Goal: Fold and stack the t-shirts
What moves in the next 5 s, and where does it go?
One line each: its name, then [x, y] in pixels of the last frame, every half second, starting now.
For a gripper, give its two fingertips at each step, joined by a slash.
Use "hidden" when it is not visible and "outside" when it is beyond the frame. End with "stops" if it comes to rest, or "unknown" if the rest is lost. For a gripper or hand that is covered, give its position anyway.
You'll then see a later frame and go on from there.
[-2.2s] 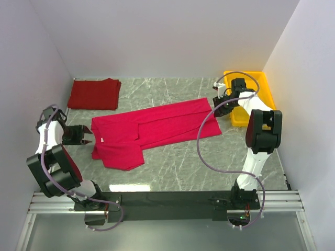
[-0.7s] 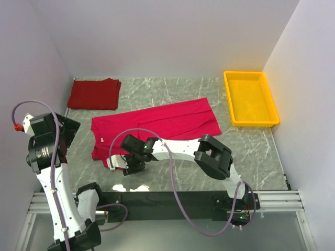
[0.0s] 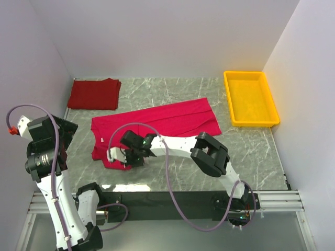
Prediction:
robot's left gripper: [61, 144]/[72, 125] [65, 147]/[75, 128] [71, 151]/[81, 133] [77, 155]/[87, 137] [96, 154]/[102, 142] [106, 144]/[109, 135] [111, 137]/[113, 128] [114, 129]/[115, 120] [114, 119]/[114, 110] [113, 121]/[112, 111] [110, 117]/[108, 107]
robot's right gripper: [132, 165]/[132, 165] [122, 123]/[122, 123] [124, 129]/[124, 129] [121, 116]/[127, 111] [136, 122]/[143, 114] [164, 119]/[168, 110] [177, 126]/[182, 118] [180, 126]/[184, 118] [182, 125]/[187, 118] stops

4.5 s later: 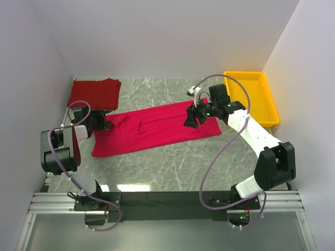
robot's left gripper: [113, 121]/[112, 111] [110, 117]/[108, 107] [103, 114]/[101, 104] [90, 120]/[94, 110] [92, 146]/[99, 139] [97, 148]/[100, 144] [93, 149]/[98, 145] [97, 149]/[97, 149] stops
robot's right gripper: [184, 124]/[189, 118] [184, 124]/[189, 118] [185, 124]/[189, 118] [194, 124]/[199, 118] [205, 130]/[210, 126] [207, 130]/[212, 127] [208, 130]/[213, 127] [210, 129]/[214, 127] [214, 124]/[220, 123] [215, 127]/[219, 126] [216, 129]/[217, 129]

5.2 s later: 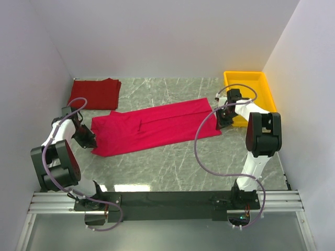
bright pink-red t-shirt: [153, 127] [154, 127] [155, 130] [156, 132] stops
robot's left gripper: [97, 146]/[97, 146] [93, 147]/[93, 147] [96, 154]/[96, 154] [101, 162]/[101, 162] [99, 162]/[99, 162] [99, 162]/[99, 162] [99, 162]/[99, 162] [97, 161]/[97, 161] [98, 161]/[98, 161] stops
robot's right gripper: [217, 129]/[217, 129] [220, 127]/[220, 127] [222, 131]/[222, 131] [222, 131]/[222, 131] [220, 129]/[222, 128] [221, 129]/[223, 129] [222, 130]/[222, 130] [227, 128]/[227, 128] [226, 133]/[228, 132] [223, 133]/[227, 132] [225, 135]/[225, 135]

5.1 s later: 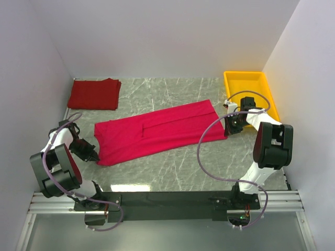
robot's left gripper: [99, 160]/[99, 160] [97, 162]/[99, 159] [93, 160]/[99, 153] [99, 168]/[103, 163] [99, 168]/[102, 163] [100, 164]/[100, 164] [97, 163]/[97, 163] [94, 161]/[99, 155] [85, 146]/[91, 138] stops
robot's right gripper: [225, 135]/[225, 135] [225, 135]/[228, 135] [223, 138]/[225, 137] [224, 137]/[225, 137] [224, 137]/[224, 137] [224, 137]/[224, 137] [226, 137]/[226, 137] [222, 128]/[225, 127] [215, 123]/[218, 121] [216, 125]/[219, 123] [216, 127]/[218, 124]

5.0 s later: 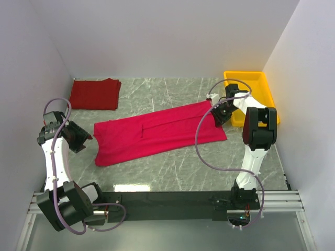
bright pink-red t-shirt: [157, 133] [157, 133] [157, 133] [157, 133] [157, 133] [157, 133] [157, 133] [156, 133] [156, 133] [153, 130] [149, 125]
robot's left gripper: [85, 146]/[91, 138] [85, 147]/[91, 139] [86, 148]/[92, 140] [86, 148]/[92, 140] [87, 146]/[93, 138] [97, 139]/[102, 132] [95, 129]/[101, 124] [92, 128]/[98, 124] [97, 128]/[97, 128] [95, 117]/[95, 117] [96, 101]/[96, 101]
robot's right gripper: [216, 126]/[218, 124] [217, 125]/[217, 125] [218, 122]/[218, 122] [219, 122]/[219, 122] [216, 122]/[220, 119] [199, 116]/[202, 112] [197, 123]/[200, 119] stops

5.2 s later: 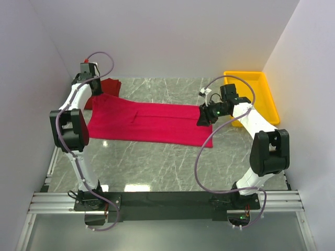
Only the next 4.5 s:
bright pink-red t-shirt: [147, 122] [147, 121] [146, 121] [146, 121] [146, 121] [149, 124] [160, 138] [163, 143] stops
robot's left gripper: [98, 94]/[98, 94] [100, 90]/[102, 89] [77, 86]/[91, 81] [73, 124]/[85, 114] [78, 131]/[89, 120] [83, 137]/[93, 126] [87, 138]/[96, 127] [88, 139]/[97, 128] [91, 142]/[99, 130] [92, 142]/[99, 130]
robot's right gripper: [197, 124]/[200, 121] [197, 124]/[200, 121] [196, 132]/[198, 125] [190, 145]/[191, 137] [189, 146]/[190, 142] [192, 150]/[192, 150] [198, 178]/[198, 177] [168, 135]/[170, 129] [153, 115]/[160, 113] [154, 117]/[160, 116]

